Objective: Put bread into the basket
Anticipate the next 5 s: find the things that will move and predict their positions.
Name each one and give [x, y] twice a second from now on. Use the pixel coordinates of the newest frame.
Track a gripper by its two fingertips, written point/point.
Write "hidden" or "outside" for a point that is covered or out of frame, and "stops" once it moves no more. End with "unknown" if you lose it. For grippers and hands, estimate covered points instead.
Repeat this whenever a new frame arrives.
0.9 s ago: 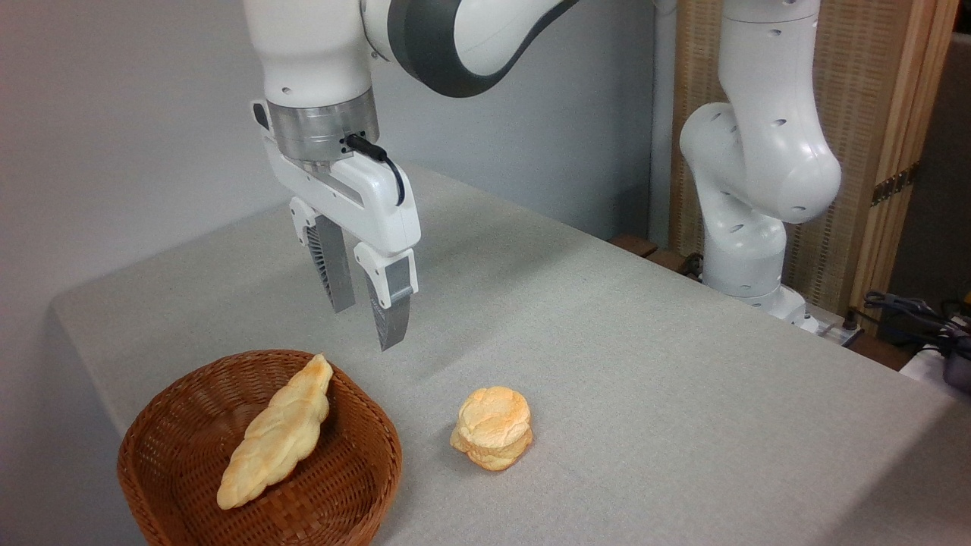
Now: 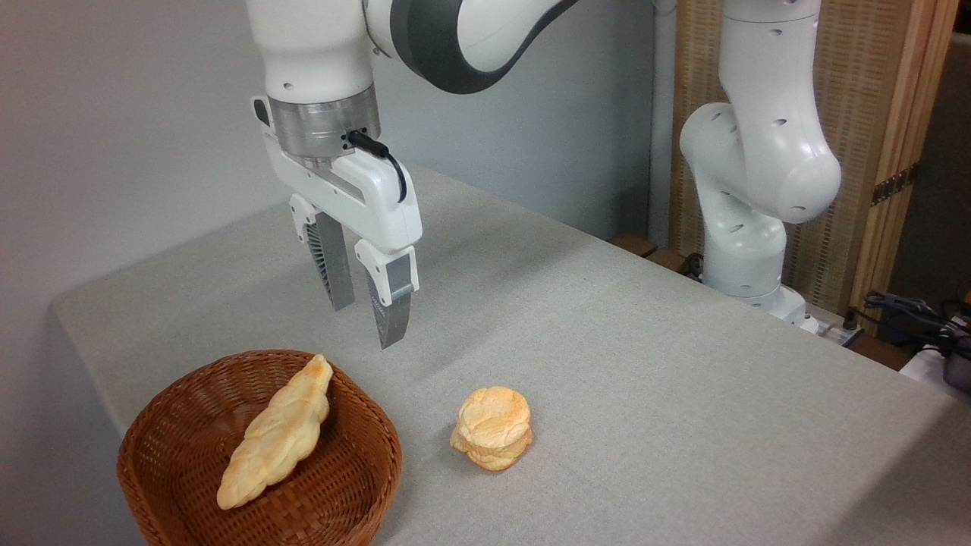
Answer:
round golden bread bun: [493, 428] [493, 428] [493, 428] [493, 428] [493, 428] [493, 428] [493, 428] [493, 428] [492, 429] [490, 431] [464, 414]
white robot gripper with gray fingers: [344, 306]/[393, 344] [346, 306]/[395, 343] [348, 305]/[397, 342] [352, 303]/[399, 340] [371, 315]/[417, 353] [412, 349]/[457, 386] [452, 383]/[498, 419] [476, 406]/[520, 440] [476, 414]/[516, 446] [478, 416]/[510, 443] [454, 397]/[481, 422]

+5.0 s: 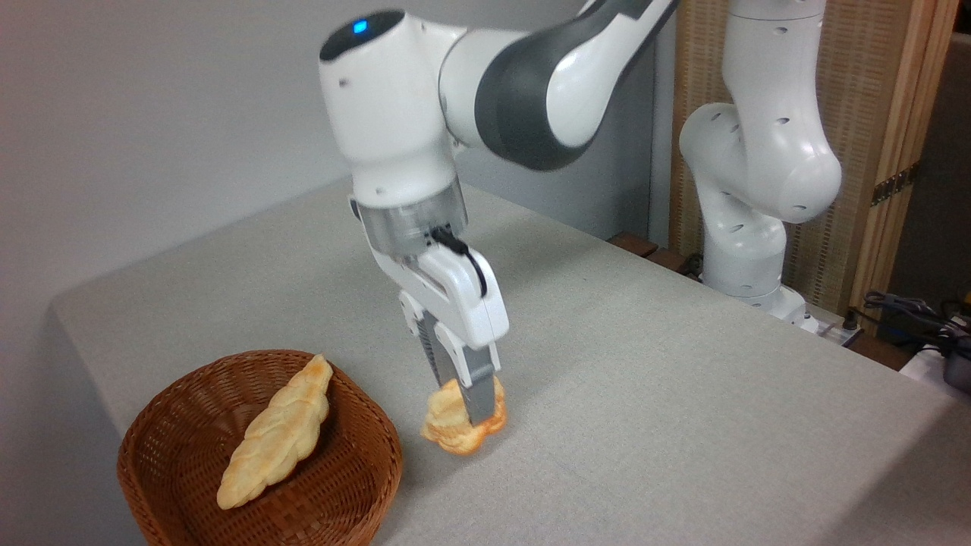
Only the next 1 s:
round golden bread bun: [464, 414] [376, 412] [332, 410]
white robot gripper with gray fingers: [454, 397]/[481, 422] [364, 391]/[396, 428] [319, 386]/[354, 430]

